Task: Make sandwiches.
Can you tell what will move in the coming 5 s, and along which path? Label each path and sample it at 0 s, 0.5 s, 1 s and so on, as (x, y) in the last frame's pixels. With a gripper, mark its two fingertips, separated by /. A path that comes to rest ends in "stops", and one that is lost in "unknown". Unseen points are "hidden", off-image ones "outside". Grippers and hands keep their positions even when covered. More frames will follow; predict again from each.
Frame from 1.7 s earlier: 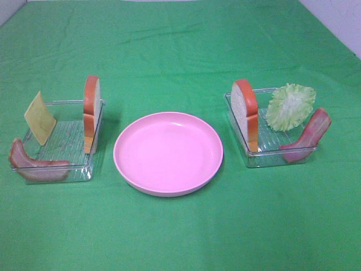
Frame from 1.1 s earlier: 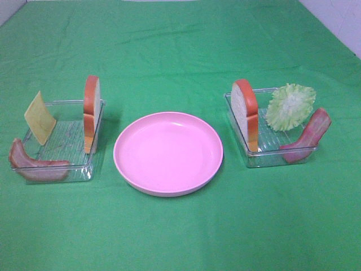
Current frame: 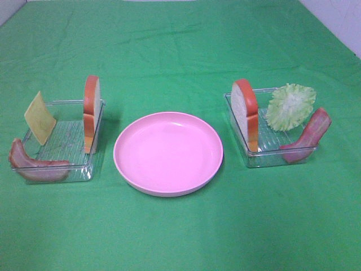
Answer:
white bread slice: (245, 115) (245, 115) (245, 115) (245, 115) (246, 116) (246, 116) (255, 115) (256, 58) (180, 74) (163, 106) (145, 137)
right gripper: outside outside outside (216, 98)/(262, 89) (228, 102)/(258, 94) (239, 106)/(254, 100) (249, 102)/(262, 96) (253, 41)/(269, 33) (182, 53)/(198, 47) (161, 88)/(177, 81) (141, 124)/(156, 115)

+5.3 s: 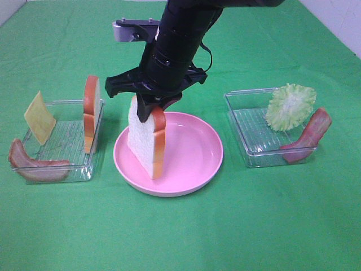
white bread slice: (147, 136) (148, 143) (155, 143) (173, 151) stops
right gripper: (142, 122)/(157, 113) (144, 129)/(158, 121) (148, 129)/(164, 120) (170, 124)/(210, 99) (191, 61)/(237, 35) (273, 16)/(328, 4) (300, 35)/(354, 29) (287, 79)/(335, 76) (277, 98)/(322, 96) (276, 105)/(318, 103) (292, 105)/(300, 103)

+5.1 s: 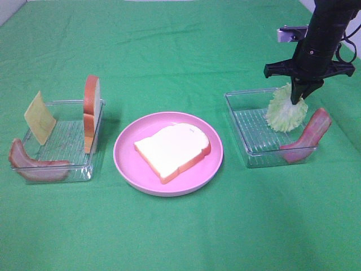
green lettuce leaf: (287, 108) (287, 90) (257, 63) (179, 80) (130, 111) (145, 136) (155, 145) (163, 145) (166, 145) stops
right gripper: (294, 104)/(297, 103) (289, 86)/(293, 84) (255, 59)/(259, 57) (178, 76)/(182, 74) (129, 107)/(133, 105) (143, 129)/(147, 127) (156, 136)/(159, 134) (167, 136)/(170, 134) (167, 138)/(180, 126) (172, 128)/(199, 100) (200, 110)/(239, 80)

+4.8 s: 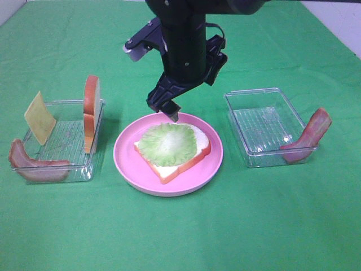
bacon strip: (308, 137) (308, 137) (308, 137) (308, 137) (308, 137) (308, 137) (308, 137) (308, 138) (307, 138) (306, 134) (308, 81)
right gripper: (175, 121)/(210, 85) (238, 93)/(281, 72) (300, 65)/(352, 59) (307, 73)/(360, 70) (305, 97)/(360, 93) (300, 129)/(355, 125) (300, 132)/(342, 130) (305, 131)/(330, 129) (309, 131)/(322, 129) (313, 124)/(316, 123) (314, 69)/(318, 67)

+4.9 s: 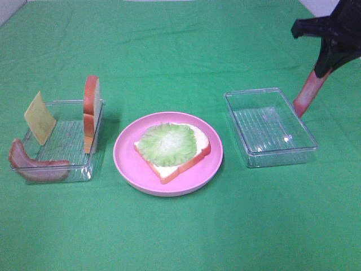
bacon strip: (313, 89) (295, 58) (249, 84) (200, 114) (159, 140) (163, 143) (166, 145) (169, 147) stops
right gripper: (319, 77)/(323, 76) (300, 47)/(304, 45) (256, 73)/(259, 71) (210, 103)/(213, 101) (170, 129)/(176, 126) (175, 126)/(194, 112) (180, 123)/(212, 98) (186, 116)/(231, 82) (199, 90)/(255, 57) outside outside

